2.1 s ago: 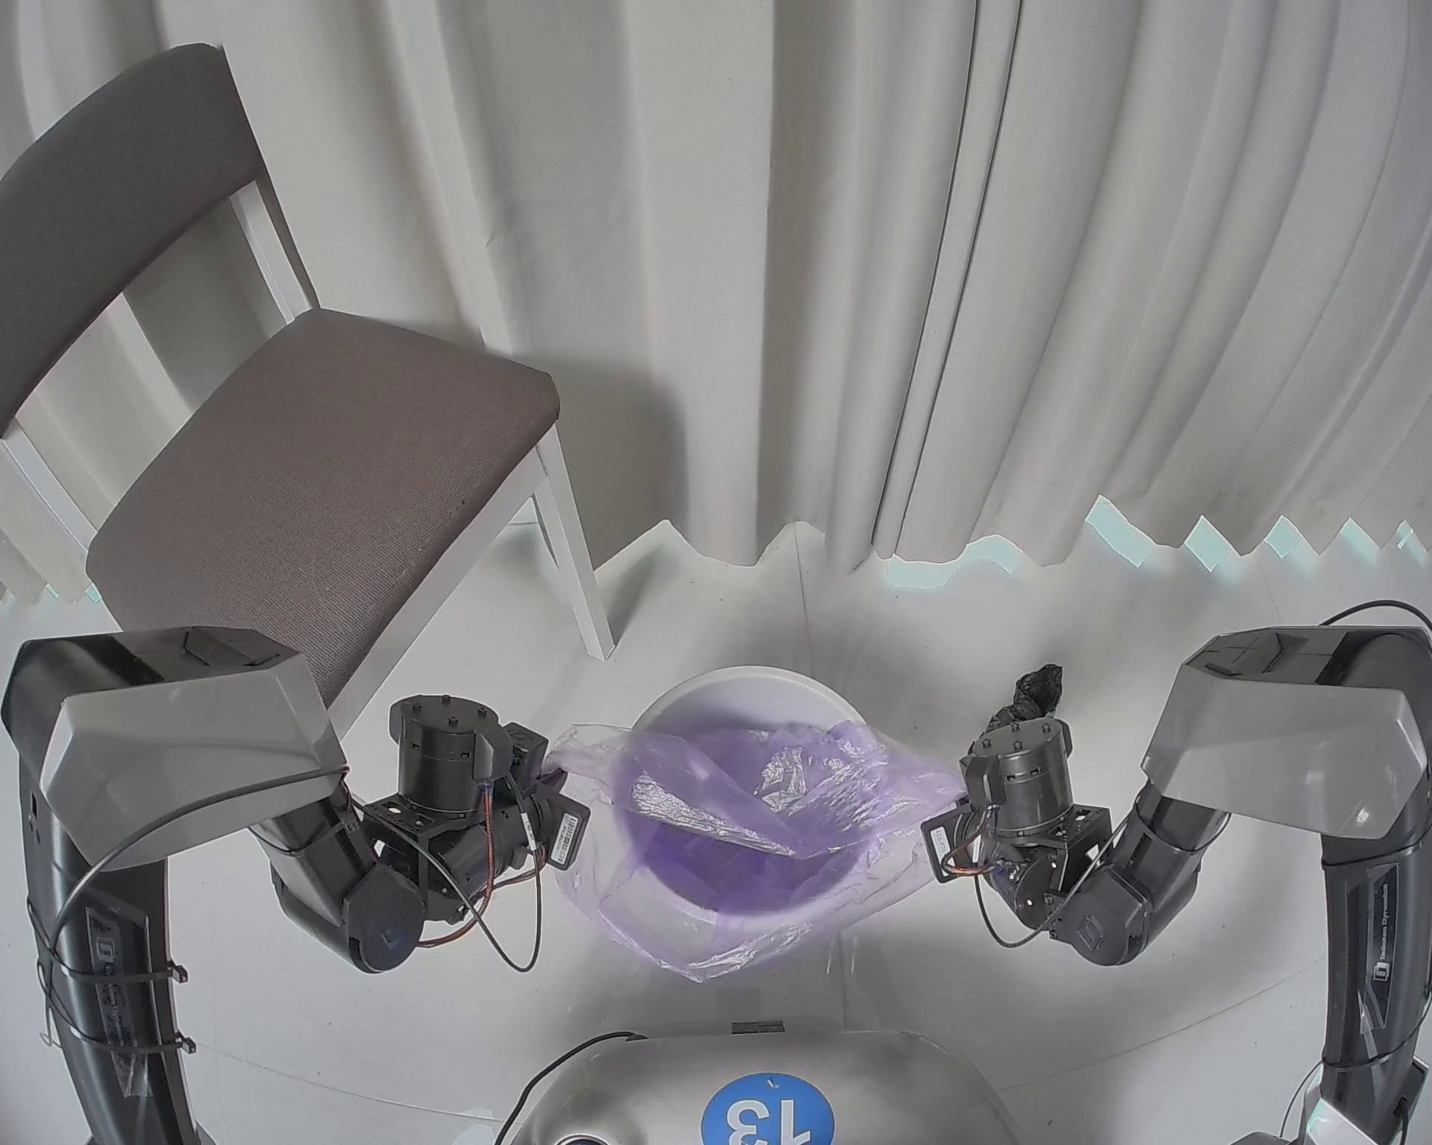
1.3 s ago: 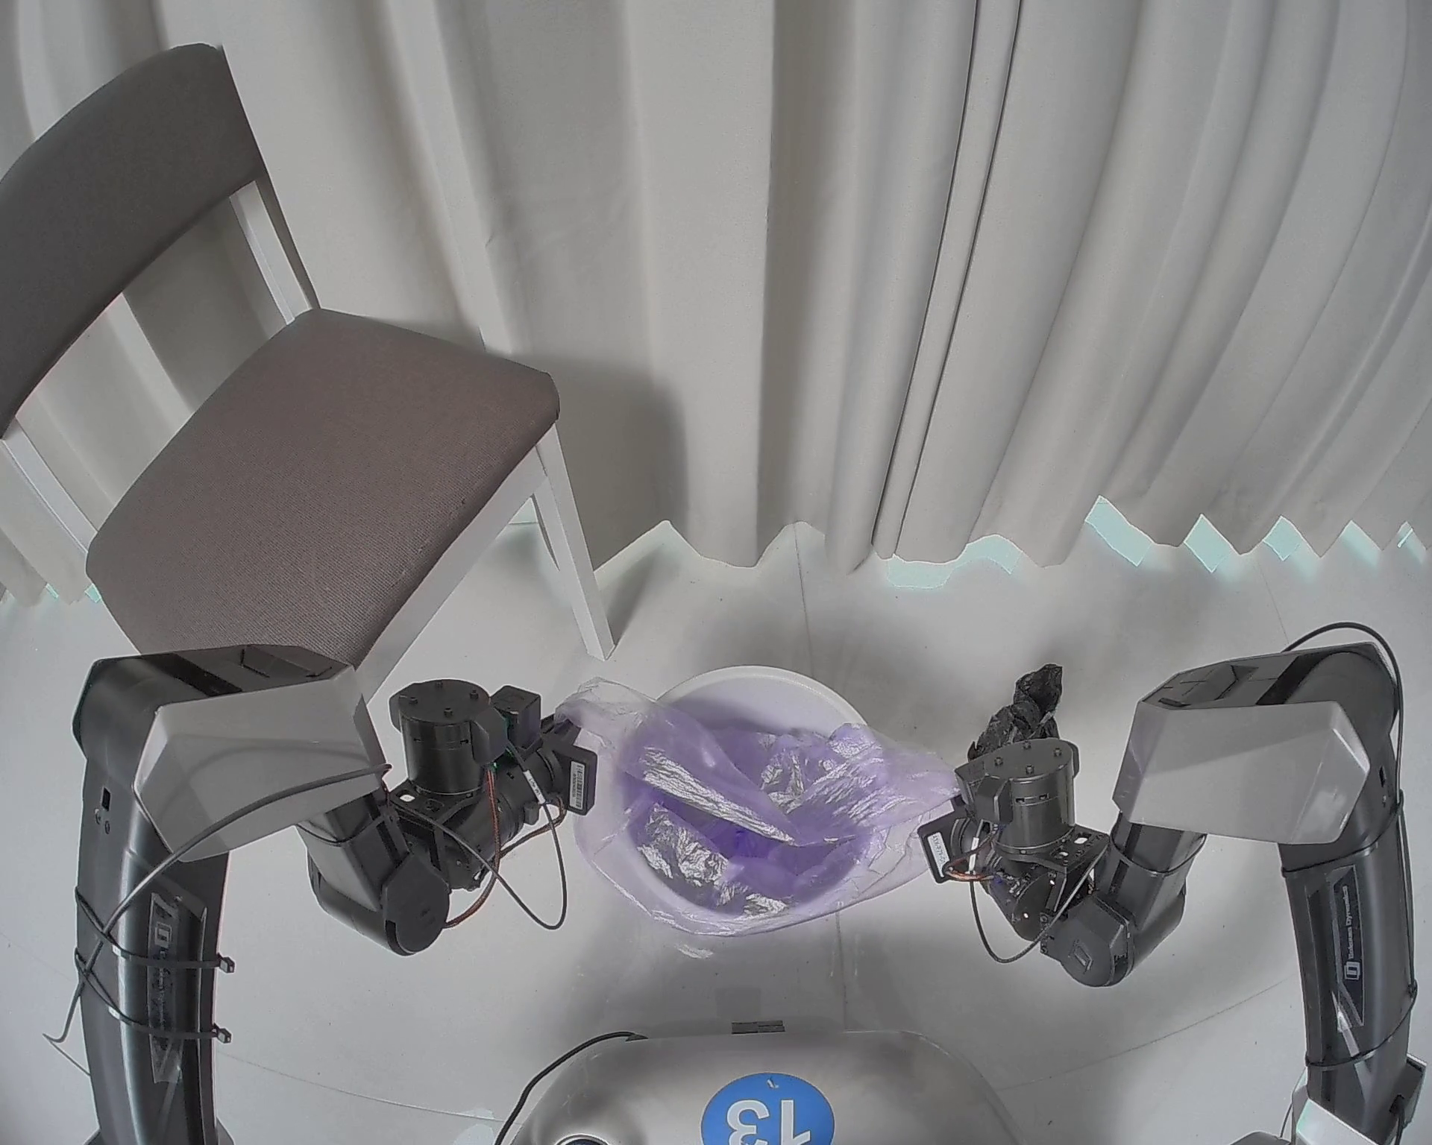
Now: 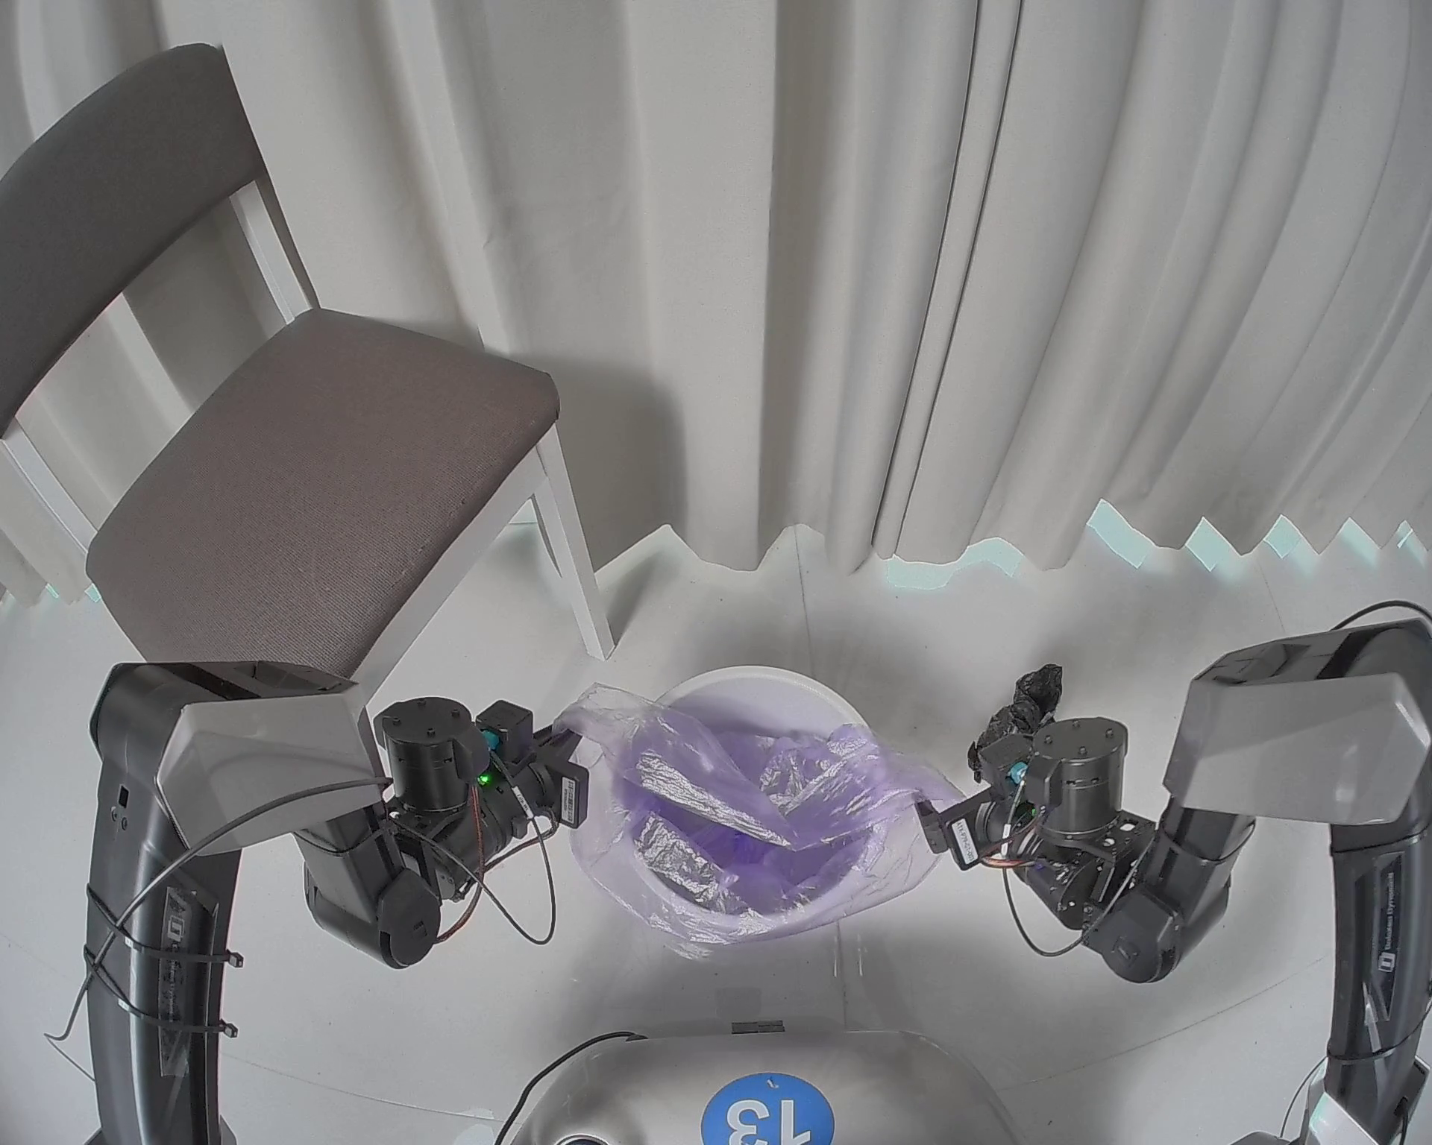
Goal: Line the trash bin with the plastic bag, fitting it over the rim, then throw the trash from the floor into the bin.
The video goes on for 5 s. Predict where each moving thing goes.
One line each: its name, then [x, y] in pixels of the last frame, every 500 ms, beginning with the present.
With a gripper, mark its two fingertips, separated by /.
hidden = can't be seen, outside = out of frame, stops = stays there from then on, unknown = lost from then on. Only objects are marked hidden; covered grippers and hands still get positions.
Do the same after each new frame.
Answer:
robot's left gripper: [577, 728]/[582, 730] [577, 727]/[583, 729] [583, 727]/[588, 729] [577, 728]/[582, 730] [514, 721]/[609, 764] [500, 724]/[593, 771] [507, 727]/[600, 776] [508, 729]/[601, 779] [509, 729]/[602, 779] [509, 721]/[602, 772] [513, 717]/[606, 774]
robot's right gripper: [922, 787]/[1020, 736] [931, 772]/[1032, 709] [824, 692]/[936, 623] [784, 814]/[876, 720] [737, 867]/[804, 757] [729, 848]/[788, 745] [737, 845]/[793, 747] [741, 854]/[792, 758] [763, 806]/[766, 801] [766, 746]/[769, 741] [765, 698]/[769, 692]

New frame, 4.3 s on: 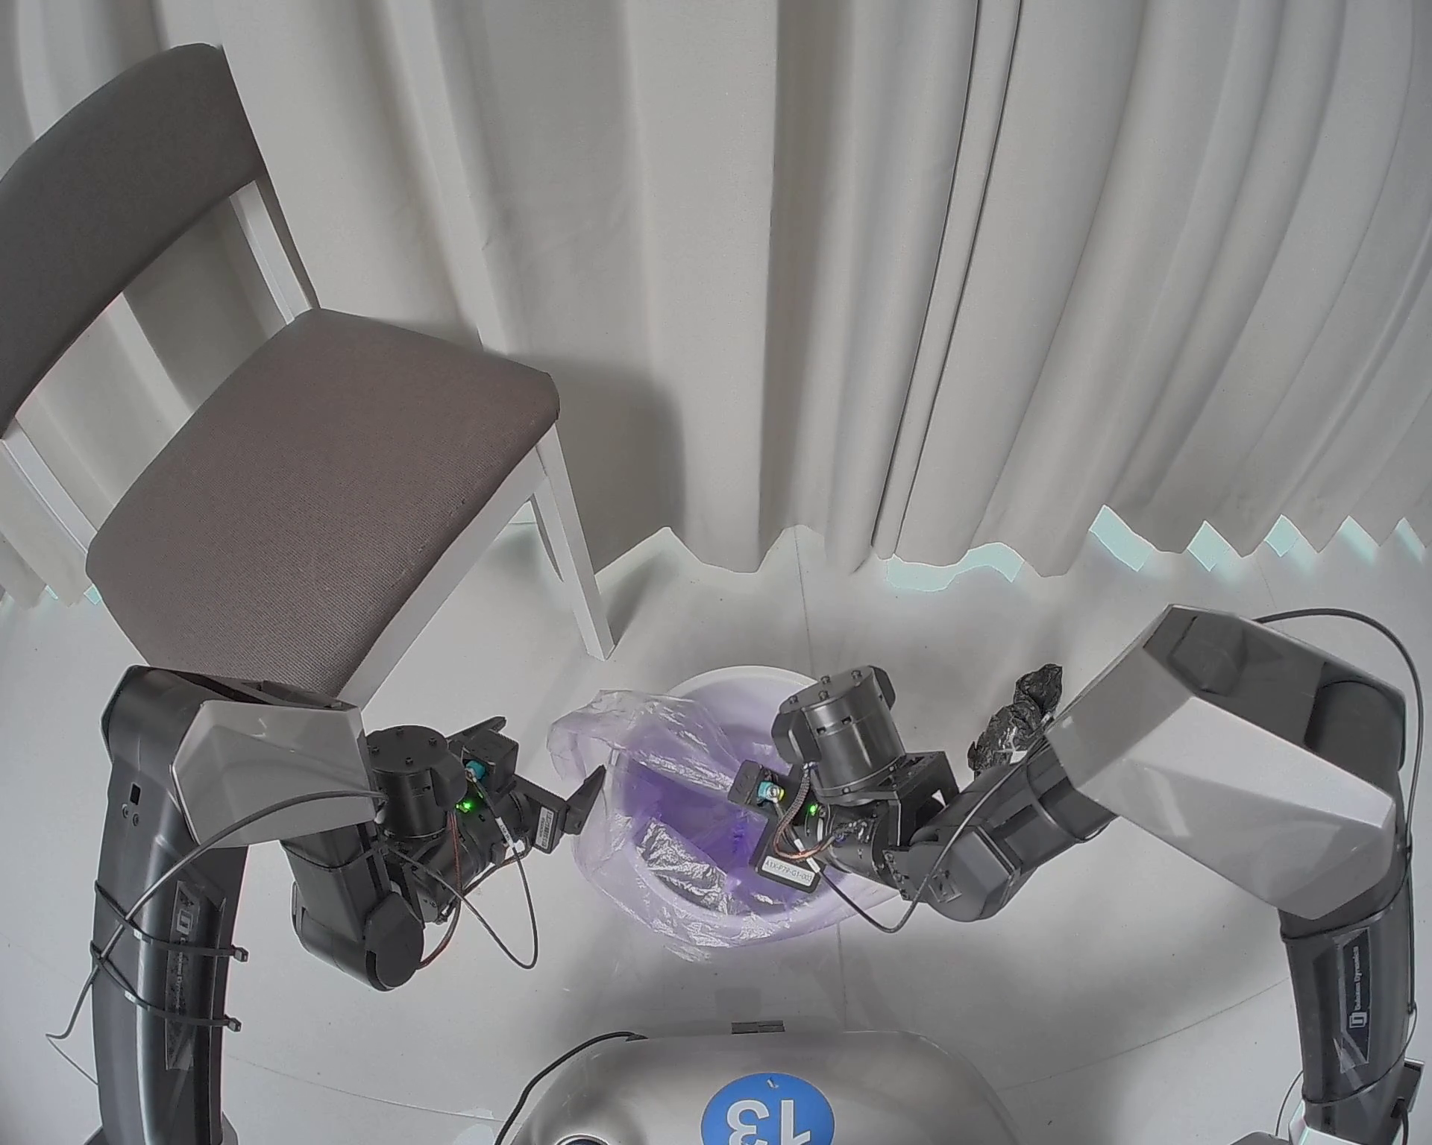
purple plastic bag: [745, 818] [747, 805] [752, 799] [755, 791] [759, 778] [762, 765] [758, 767] stops
robot's left gripper: [508, 724]/[602, 774] [511, 716]/[604, 771] [509, 712]/[601, 775] [509, 713]/[601, 781] [521, 715]/[613, 785] [526, 720]/[616, 795] [525, 720]/[615, 795] [528, 718]/[618, 791] [533, 713]/[624, 786] [542, 658]/[651, 702] [568, 670]/[672, 712]
robot's right gripper: [761, 792]/[764, 787] [763, 707]/[766, 702] [780, 696]/[783, 691] [783, 648]/[787, 643] [781, 605]/[785, 601] [777, 576]/[781, 571] [765, 566]/[769, 562] [716, 610]/[794, 531] [723, 635]/[802, 553] [755, 682]/[846, 606] [813, 666]/[914, 612]

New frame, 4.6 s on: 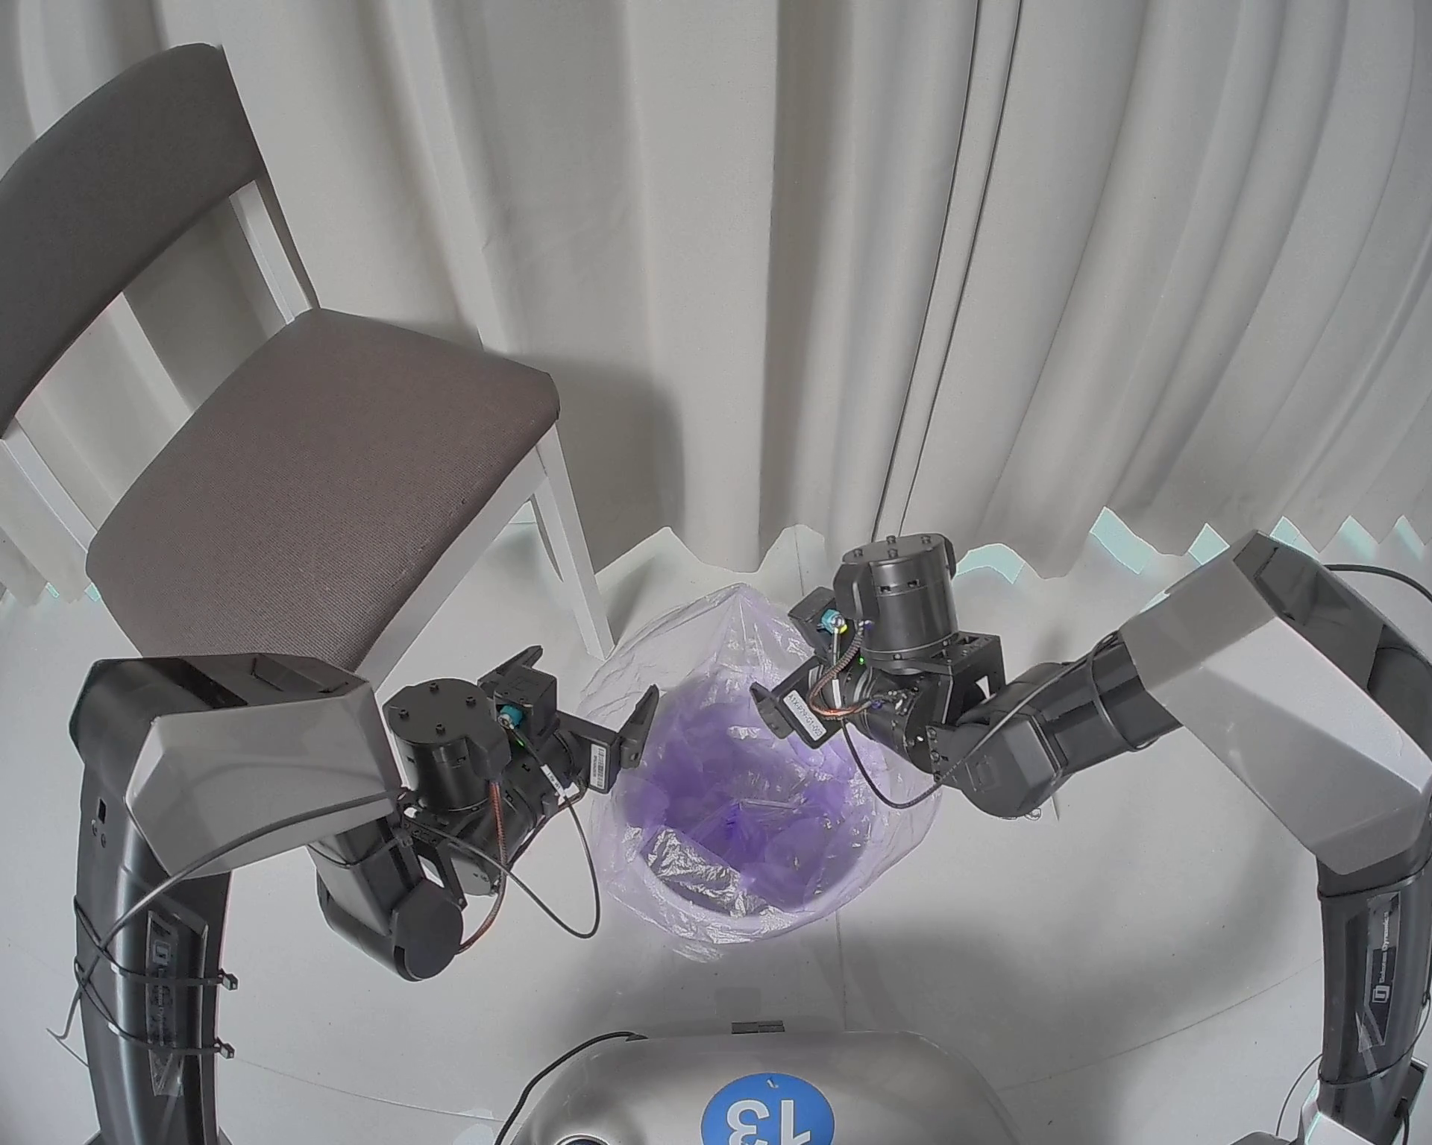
purple plastic bag: [756, 776] [757, 776] [758, 776] [759, 776] [759, 776] [759, 785] [761, 812] [760, 813] [759, 815] [757, 817] [745, 817]
robot's left gripper: [549, 656]/[658, 697] [567, 676]/[670, 716] [569, 634]/[673, 668] [570, 629]/[672, 661] [573, 627]/[671, 656] [570, 648]/[665, 676] [555, 677]/[647, 705] [539, 662]/[633, 686] [507, 725]/[606, 757] [513, 792]/[609, 827] [529, 789]/[620, 820]
robot's right gripper: [760, 678]/[856, 607] [816, 657]/[918, 608] [811, 647]/[914, 613] [818, 659]/[917, 624] [835, 661]/[930, 628] [852, 663]/[942, 633] [859, 690]/[946, 661] [859, 681]/[947, 653] [904, 730]/[991, 692] [906, 778]/[992, 738] [867, 796]/[950, 755]

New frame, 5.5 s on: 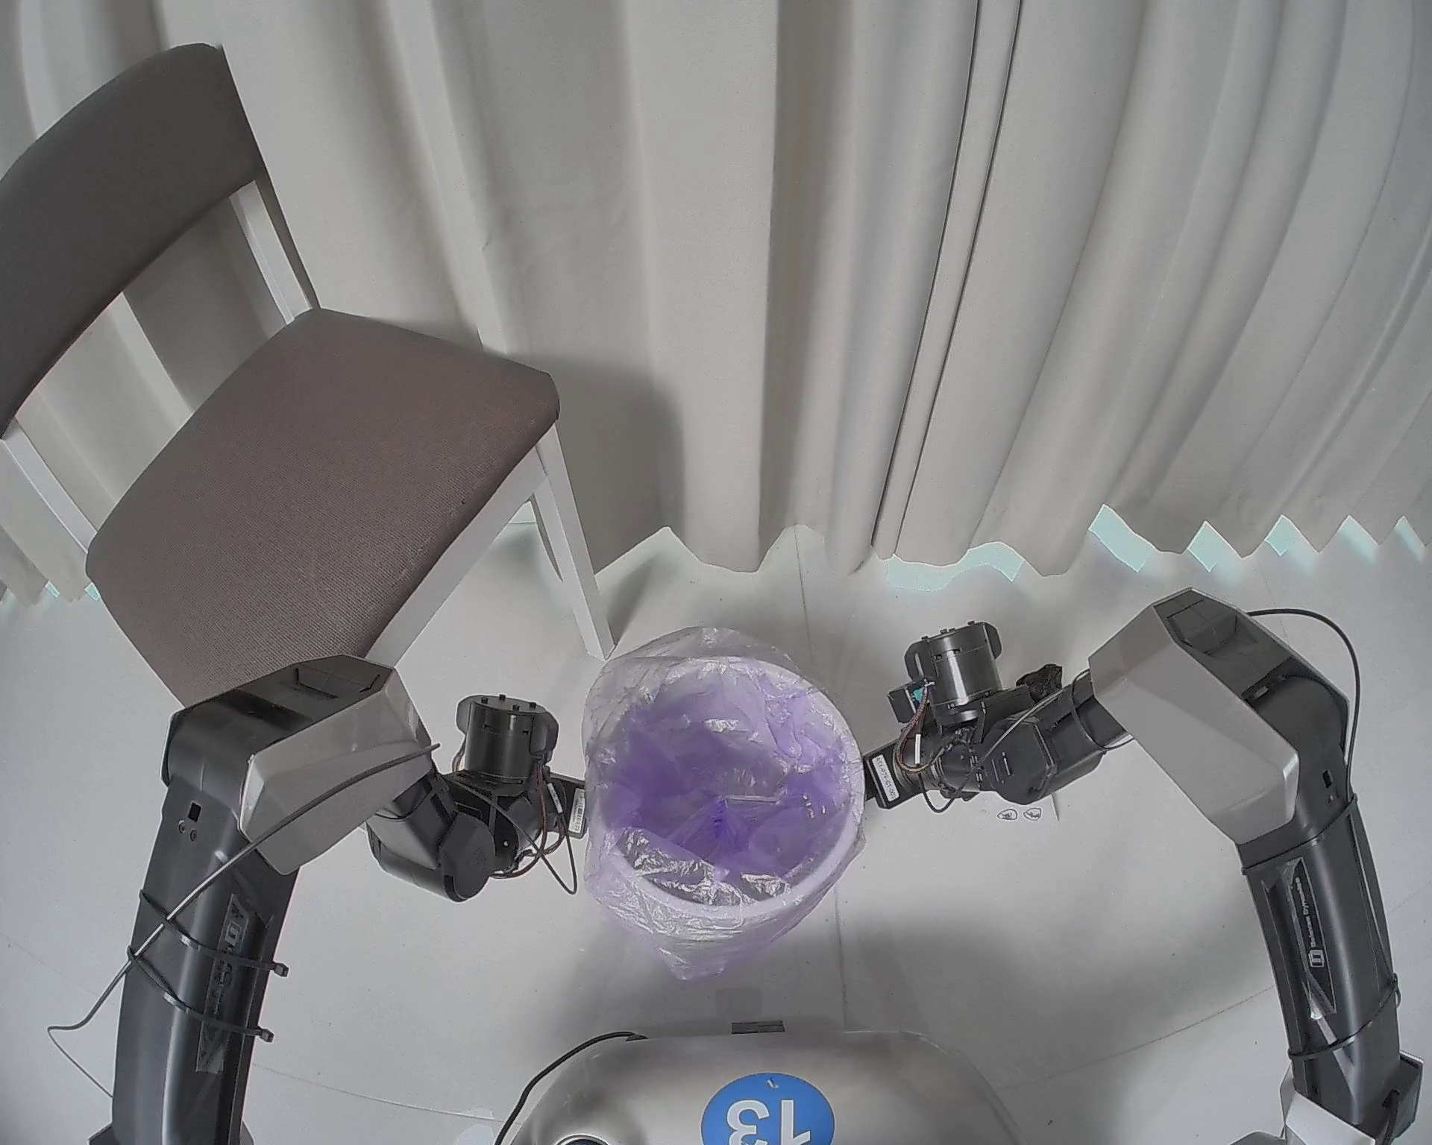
purple plastic bag: [723, 796] [718, 796] [714, 796] [714, 796] [718, 793] [730, 775] [743, 751] stops
white round trash bin: [727, 792] [727, 792] [727, 792] [727, 792] [729, 788] [741, 768] [754, 745] stops
robot's left gripper: [512, 762]/[601, 788] [487, 786]/[580, 813] [457, 813]/[559, 847] [514, 864]/[606, 920] [562, 848]/[645, 905] [586, 811]/[662, 864] [579, 790]/[650, 855] [586, 803]/[647, 877] [617, 797]/[654, 841] [637, 796]/[640, 800] [633, 782]/[636, 785]
robot's right gripper: [841, 778]/[922, 739] [865, 788]/[946, 749] [897, 781]/[984, 738] [906, 794]/[996, 746] [906, 799]/[995, 748] [900, 791]/[988, 740] [896, 803]/[984, 750] [891, 810]/[980, 754] [891, 804]/[980, 749] [887, 785]/[976, 732] [895, 778]/[981, 728]

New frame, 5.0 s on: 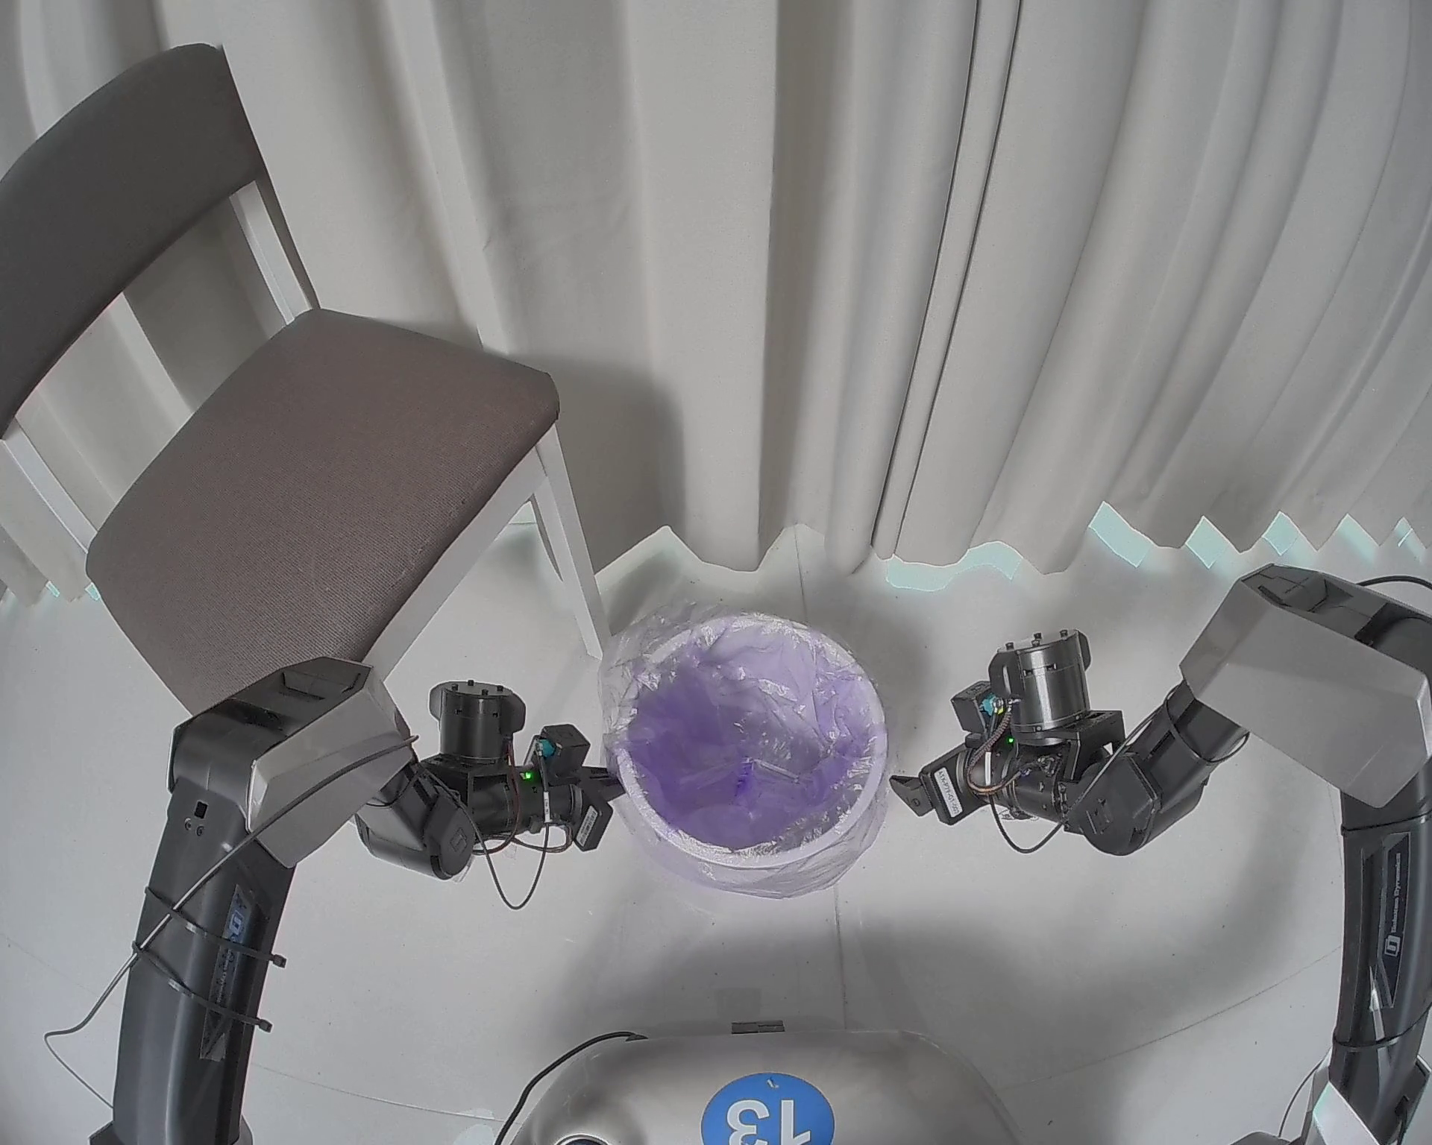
robot's left gripper: [633, 782]/[636, 785] [611, 775]/[646, 816] [550, 767]/[602, 839] [553, 769]/[608, 854] [591, 751]/[658, 842] [609, 662]/[707, 744] [536, 578]/[663, 648] [313, 570]/[463, 629] [224, 594]/[357, 647] [223, 623]/[344, 641] [244, 669]/[362, 691]
robot's right gripper: [895, 778]/[981, 728] [900, 784]/[986, 734] [918, 769]/[1004, 722] [973, 748]/[1063, 709] [1009, 748]/[1100, 715] [1032, 733]/[1123, 708] [1075, 685]/[1169, 676] [1169, 652]/[1265, 650] [1199, 616]/[1287, 605] [1153, 539]/[1238, 535] [1082, 567]/[1167, 568]

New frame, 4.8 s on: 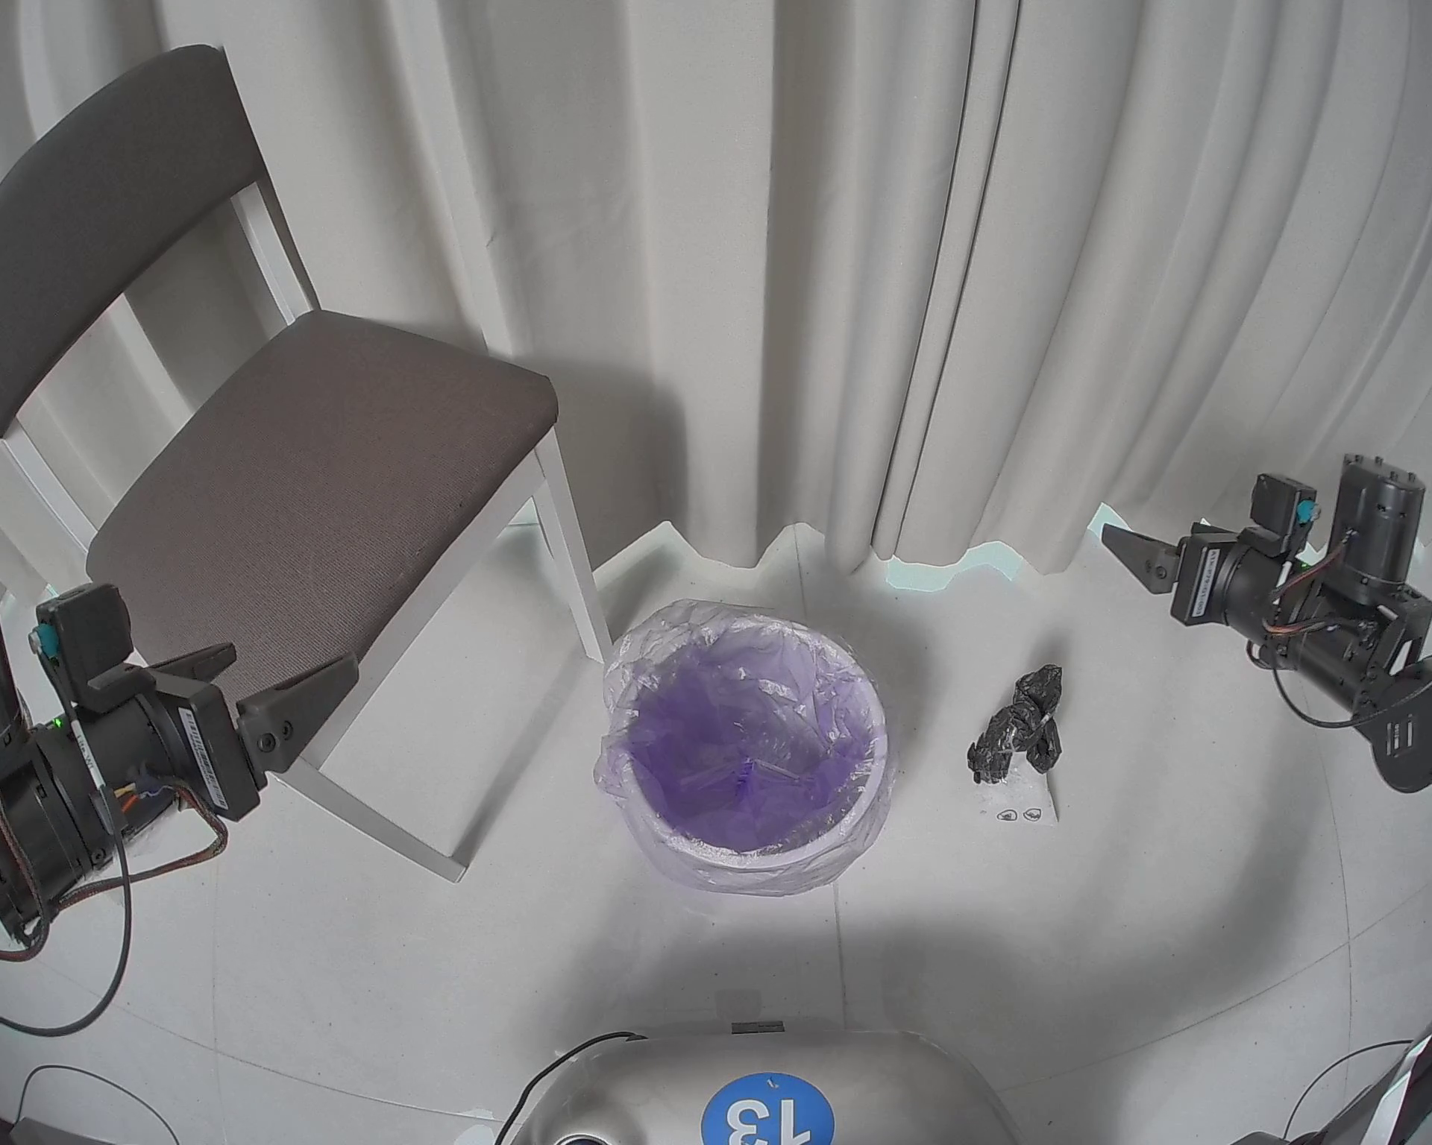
robot's left gripper: [240, 662]/[357, 681] [257, 677]/[377, 706] [287, 704]/[411, 747] [295, 709]/[420, 755] [295, 708]/[419, 753] [300, 712]/[425, 757] [305, 722]/[430, 768] stops
robot's right gripper: [1100, 537]/[1186, 538] [1071, 616]/[1152, 618] [1043, 680]/[1117, 693] [1023, 689]/[1093, 711] [998, 685]/[1065, 714] [992, 689]/[1058, 722] [990, 691]/[1052, 730] [994, 694]/[1047, 727] [1020, 710]/[1023, 712] [1015, 709]/[1018, 711] [1007, 694]/[1010, 695]

